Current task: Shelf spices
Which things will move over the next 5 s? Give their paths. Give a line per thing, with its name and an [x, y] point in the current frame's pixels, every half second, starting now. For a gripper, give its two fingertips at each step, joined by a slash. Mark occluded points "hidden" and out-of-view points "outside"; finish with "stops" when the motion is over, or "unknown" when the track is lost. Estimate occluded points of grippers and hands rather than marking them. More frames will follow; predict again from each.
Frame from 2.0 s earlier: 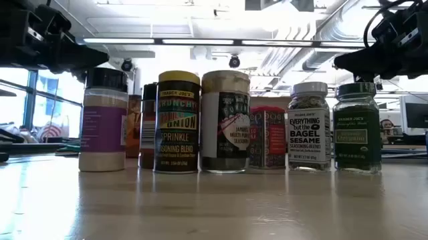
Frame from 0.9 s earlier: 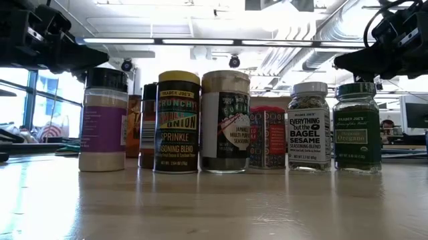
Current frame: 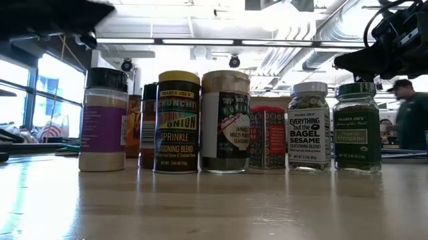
orange taco seasoning packet: [144, 127] [144, 127] [144, 124] [144, 122] [151, 103] [175, 77] [182, 73] [181, 80] stops
robot's left gripper: [120, 15]/[120, 15] [144, 74]/[141, 69] [141, 115]/[140, 116] [149, 110]/[149, 110] [168, 65]/[168, 65] [194, 38]/[194, 38] [188, 61]/[188, 61] [187, 71]/[187, 71] [186, 71]/[186, 70] [186, 66]/[186, 64] [179, 26]/[178, 21]

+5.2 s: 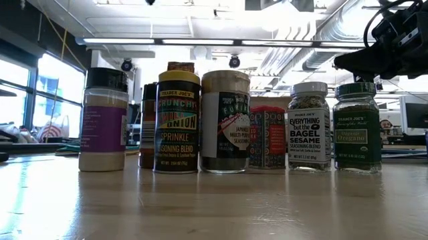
black-capped spice jar with blue label: hidden hidden hidden hidden hidden hidden hidden [187, 70] [181, 64] [173, 72] [173, 72]
robot's left gripper: outside outside [136, 39]/[136, 36] [159, 65]/[157, 51] [181, 90]/[181, 84] [179, 114]/[182, 110] [182, 104]/[184, 100] [199, 44]/[202, 37] [180, 61]/[184, 58] [176, 63]/[181, 61] [176, 64]/[181, 61]

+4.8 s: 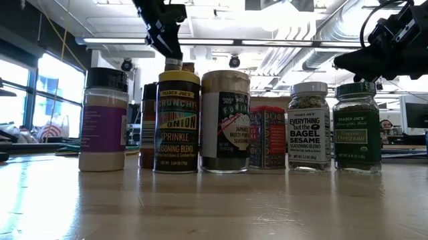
robot's left gripper: [176, 64]/[181, 61] [176, 64]/[181, 61] [175, 64]/[181, 61] [176, 65]/[181, 60] [177, 68]/[182, 63] [175, 70]/[181, 65] [173, 66]/[180, 63] [169, 44]/[176, 39] [159, 4]/outside outside outside

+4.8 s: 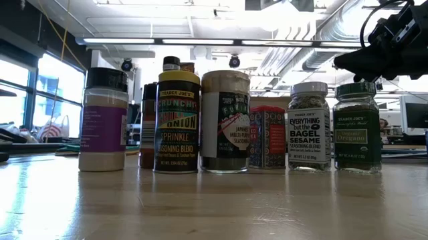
green oregano jar: [357, 129] [357, 129] [357, 129] [357, 129] [357, 129] [357, 129] [357, 129] [357, 129] [358, 127] [352, 113] [302, 71]
robot's left gripper: outside outside outside [146, 15]/[149, 2] [139, 14]/[141, 1] [139, 15]/[141, 2] [136, 19]/[138, 8] [133, 25]/[136, 14] stops
robot's right gripper: [334, 62]/[334, 62] [334, 62]/[334, 62] [334, 62]/[334, 62] [332, 32]/[332, 32] outside [321, 6]/[317, 18] [333, 33]/[331, 52] [347, 77]/[351, 89] [355, 102]/[356, 108] [362, 73]/[358, 79] [290, 25]/[289, 31]

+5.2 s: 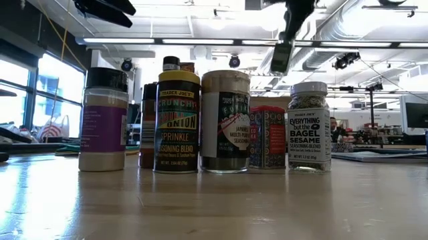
green oregano jar: [282, 54] [282, 73] [282, 84] [282, 83] [282, 82] [283, 80] [284, 82] stops
robot's right gripper: [287, 41]/[284, 45] [285, 74]/[279, 74] [287, 77]/[280, 77] [285, 75]/[279, 75] [284, 74]/[280, 76] [285, 70]/[283, 74] [287, 72]/[288, 75] [285, 73]/[287, 75] [286, 73]/[287, 74] [281, 74]/[287, 75] [280, 76]/[282, 77]

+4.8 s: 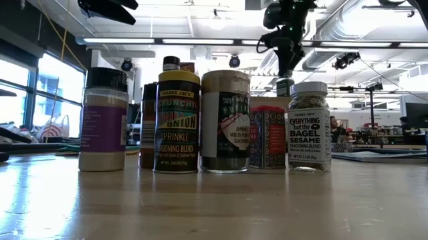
white-capped bagel seasoning jar: [309, 127] [309, 127] [309, 127] [309, 127] [309, 127] [309, 127] [308, 127] [306, 127] [304, 127] [301, 128] [293, 88]
robot's left gripper: [137, 22]/[139, 8] [137, 22]/[138, 8] [137, 22]/[138, 8] [136, 23]/[138, 8] [137, 22]/[138, 7] [133, 17]/[135, 1] [126, 10]/outside stops
robot's right gripper: [280, 76]/[284, 78] [277, 76]/[276, 76] [278, 76]/[275, 76] [277, 75]/[274, 76] [280, 54]/[277, 52] outside/[279, 12] [326, 6]/[324, 19] [303, 52]/[308, 68] [294, 105]/[302, 110] [285, 99]/[294, 105] [283, 79]/[290, 87]

